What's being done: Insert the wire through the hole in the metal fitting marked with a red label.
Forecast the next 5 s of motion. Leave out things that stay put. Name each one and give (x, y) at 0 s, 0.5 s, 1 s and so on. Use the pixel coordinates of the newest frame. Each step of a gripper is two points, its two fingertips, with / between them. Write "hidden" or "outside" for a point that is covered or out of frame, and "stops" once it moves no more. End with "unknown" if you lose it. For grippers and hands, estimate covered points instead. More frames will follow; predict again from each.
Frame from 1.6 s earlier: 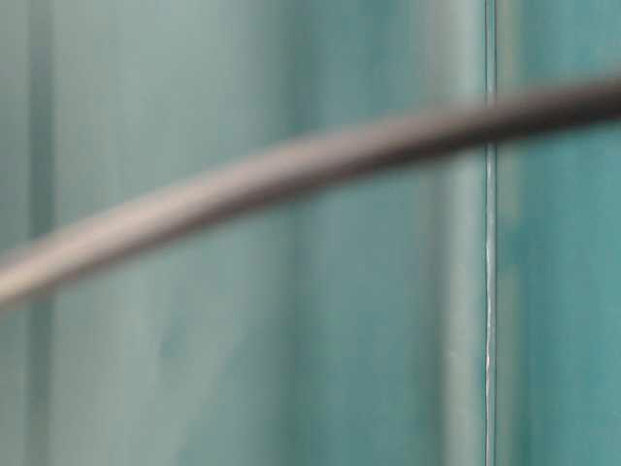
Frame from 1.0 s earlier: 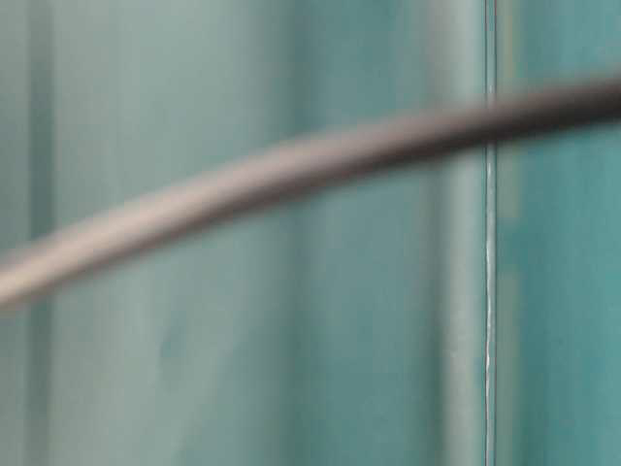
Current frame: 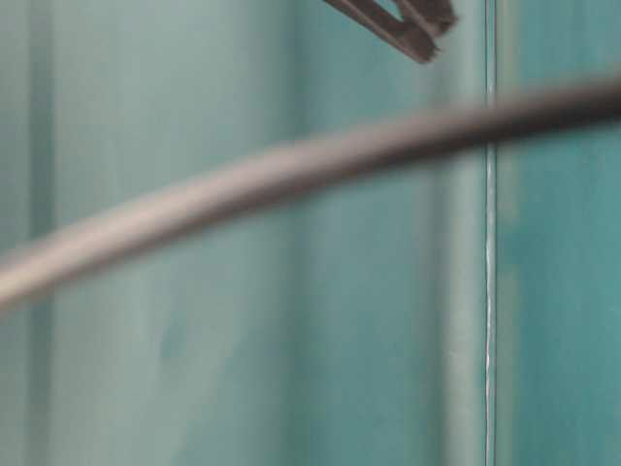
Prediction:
right gripper: (428, 56)/(449, 25) (509, 69)/(527, 35) (591, 81)/(604, 45) (618, 90)/(619, 56) (619, 93)/(619, 61) (619, 91)/(619, 64) (619, 89)/(619, 68) (619, 86)/(619, 74) (619, 85)/(619, 77) (564, 96)/(572, 88) (479, 90)/(490, 79)
left gripper: outside outside (515, 449)/(526, 454) (520, 447)/(530, 453) (518, 446)/(528, 452) (517, 446)/(528, 451) (517, 445)/(528, 451) (516, 445)/(526, 451) (515, 445)/(526, 450) (508, 443)/(525, 455) (494, 441)/(522, 462)

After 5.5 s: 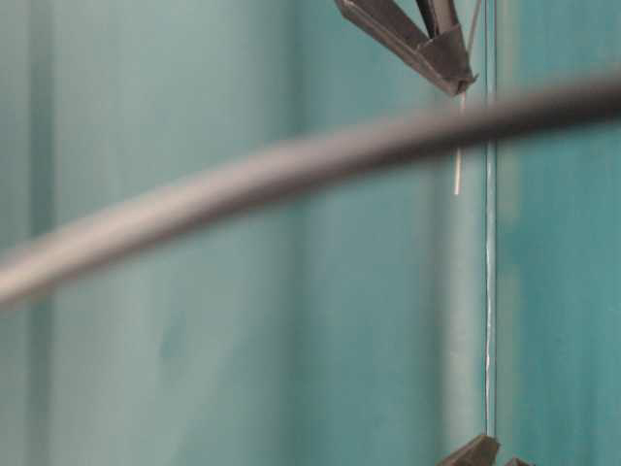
thin white wire: (464, 97) (459, 98) (520, 98) (588, 89) hidden hidden hidden hidden hidden hidden hidden
right gripper: (458, 91)/(472, 81) (456, 78)/(471, 66) (515, 61)/(534, 47) (584, 34)/(606, 17) outside outside outside outside outside outside outside
left gripper: (489, 439)/(517, 461) (482, 455)/(495, 460) outside outside outside outside outside outside outside outside outside

